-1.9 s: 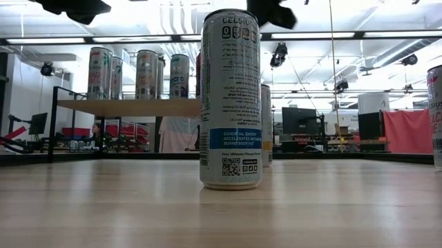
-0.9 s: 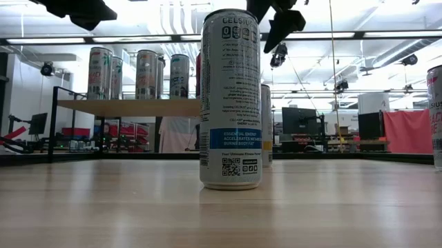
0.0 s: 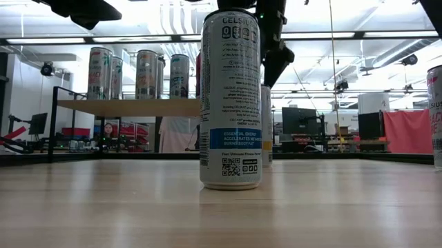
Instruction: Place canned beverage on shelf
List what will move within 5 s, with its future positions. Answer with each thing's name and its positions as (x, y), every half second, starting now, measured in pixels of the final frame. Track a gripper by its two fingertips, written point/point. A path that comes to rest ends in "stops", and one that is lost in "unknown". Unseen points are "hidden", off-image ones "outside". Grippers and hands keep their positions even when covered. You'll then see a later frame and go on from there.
white Celsius can with yellow band: (257, 125) (250, 97) (244, 69) (225, 48) (188, 38) (174, 32) (165, 21) (148, 13) (130, 6) (117, 7) (122, 12)
robot's left gripper: (120, 15)/(120, 15) (121, 15)/(121, 15) (125, 5)/(125, 5) outside outside (156, 21)/(150, 11) (165, 41)/(161, 34) (163, 40)/(164, 39) (129, 19)/(139, 20) (119, 16)/(128, 8) (123, 21)/(132, 12)
robot's right gripper: (251, 88)/(267, 91) (250, 99)/(264, 100) (256, 73)/(265, 77) (235, 17)/(242, 29) outside/(205, 10) (198, 7)/(197, 12) outside outside outside outside outside

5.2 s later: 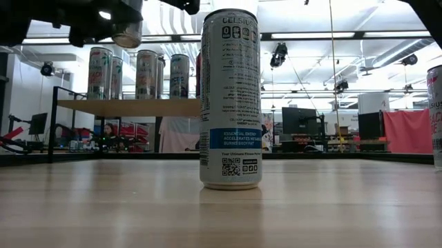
white Celsius can with yellow band: (128, 13) (145, 11) (157, 9) (173, 4) (176, 3) (174, 1) (164, 0) (163, 0) (162, 3) (138, 1) (124, 0)
robot's left gripper: (131, 26)/(140, 17) (150, 22)/(161, 14) (145, 25)/(164, 11) (142, 16)/(158, 1) outside outside (169, 2)/outside (173, 3)/outside (169, 15)/outside outside outside

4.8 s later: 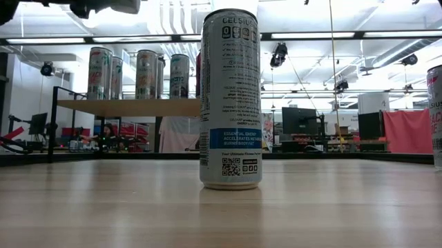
white Celsius can with yellow band: (126, 0) (122, 0) (121, 0) (125, 0) (129, 0) (134, 0) (145, 0) (149, 7) (140, 32) (136, 51) (138, 61)
robot's left gripper: outside outside outside outside (134, 4)/outside (136, 5)/outside (129, 4)/outside outside outside stops
robot's right gripper: outside outside outside outside outside outside outside outside (129, 11)/(143, 19) (125, 30)/(140, 36) (130, 40)/(146, 45)

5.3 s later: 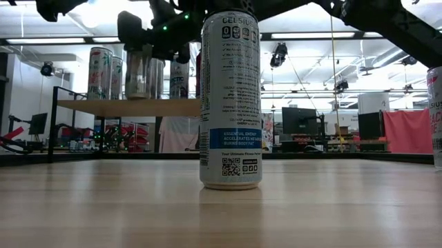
robot's right gripper: (129, 46)/(144, 52) (133, 49)/(148, 54) (132, 45)/(153, 52) (132, 20)/(152, 28) (157, 26)/(166, 30) (162, 40)/(162, 40) (155, 48)/(155, 48) (157, 46)/(157, 46) (150, 45)/(150, 45) (154, 48)/(154, 48) (152, 27)/(152, 27)

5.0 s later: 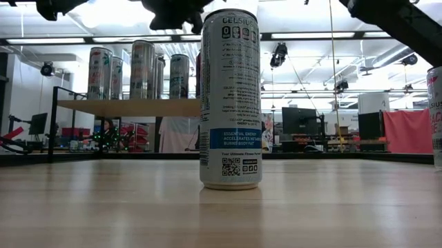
robot's left gripper: outside outside outside outside outside (145, 17)/(145, 17) (142, 42)/(142, 42) (136, 42)/(136, 42) (134, 41)/(134, 41) (147, 22)/(147, 22) (154, 44)/(154, 44)
robot's right gripper: (152, 27)/(152, 27) (145, 35)/(145, 35) (143, 31)/(143, 31) (172, 5)/(172, 5) outside outside (216, 1)/(216, 1) (216, 1)/(216, 1) stops

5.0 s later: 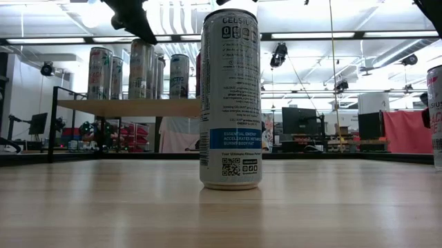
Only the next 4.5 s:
robot's left gripper: (154, 44)/(154, 44) (155, 42)/(155, 42) (135, 33)/(135, 33) (135, 40)/(135, 40) (136, 33)/(136, 33) (134, 29)/(134, 29) (134, 30)/(134, 30) (133, 37)/(133, 37) (134, 41)/(134, 41) (133, 41)/(133, 41)
robot's right gripper: (219, 4)/(219, 4) (219, 4)/(219, 4) (219, 3)/(219, 3) outside outside (171, 9)/(171, 9) (147, 20)/(147, 20) (151, 31)/(151, 31) (150, 33)/(150, 33) (151, 37)/(151, 37)

